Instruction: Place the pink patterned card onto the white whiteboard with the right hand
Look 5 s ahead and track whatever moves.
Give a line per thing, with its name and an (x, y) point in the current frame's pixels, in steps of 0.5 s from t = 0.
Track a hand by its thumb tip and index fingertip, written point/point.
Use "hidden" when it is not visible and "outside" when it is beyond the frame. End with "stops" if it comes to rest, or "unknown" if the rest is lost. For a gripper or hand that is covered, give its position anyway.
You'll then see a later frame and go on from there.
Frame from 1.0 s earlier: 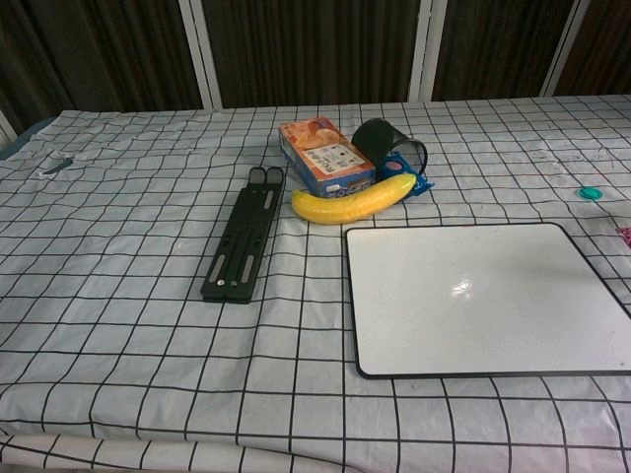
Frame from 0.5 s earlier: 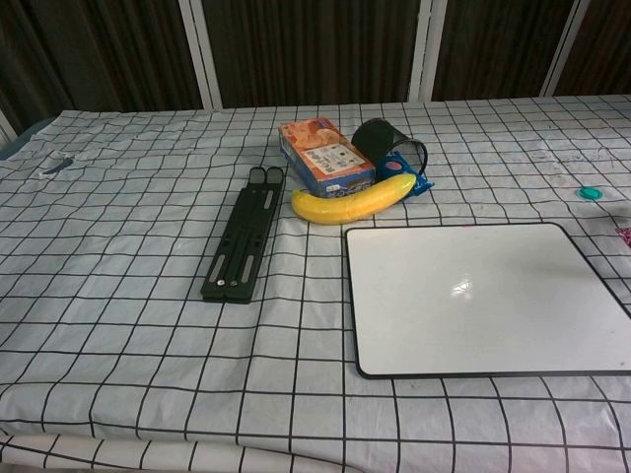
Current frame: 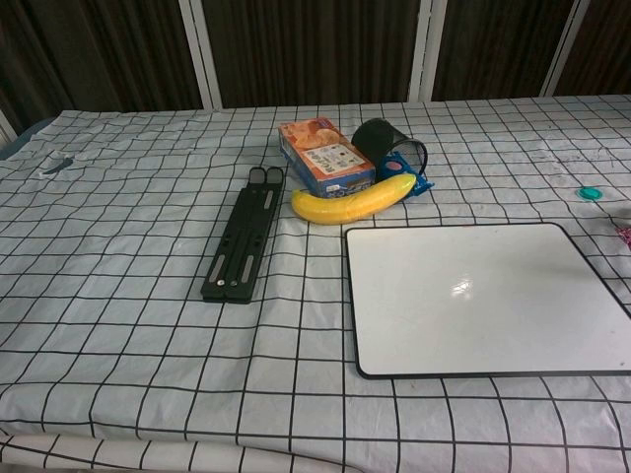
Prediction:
pink patterned card: (627, 237) (629, 236) (620, 206) (503, 244) (476, 283) stops
right robot hand: outside outside (629, 231)/(603, 182) (534, 270)/(476, 215) (525, 295)/(456, 225) (611, 214)/(571, 165) (627, 203)/(604, 166) (613, 208)/(598, 181) (604, 211)/(587, 181) (605, 216)/(589, 189) (603, 216)/(588, 190)

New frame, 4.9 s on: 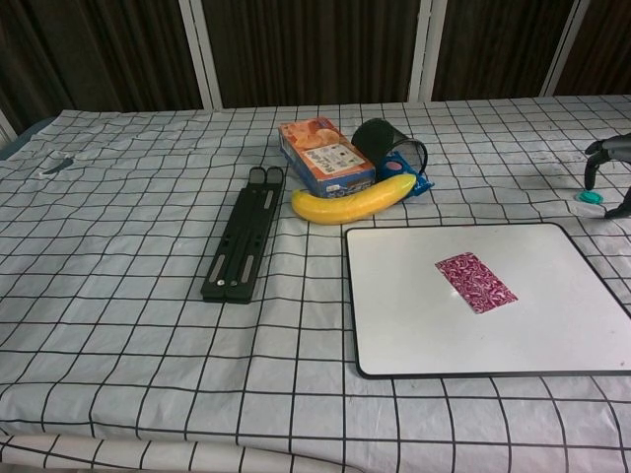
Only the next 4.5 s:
round teal magnet: (591, 197) (594, 199) (596, 203) (599, 206) (603, 207) (603, 206) (580, 203) (521, 231) (483, 261) (473, 274)
right robot hand: (604, 216)/(589, 189) (598, 216)/(588, 193) (597, 215)/(590, 197) (595, 216)/(591, 201) (599, 217)/(596, 202) (600, 215)/(597, 199) (576, 212)/(571, 196) (520, 243)/(509, 225) (487, 271)/(472, 254) (489, 268)/(452, 231)

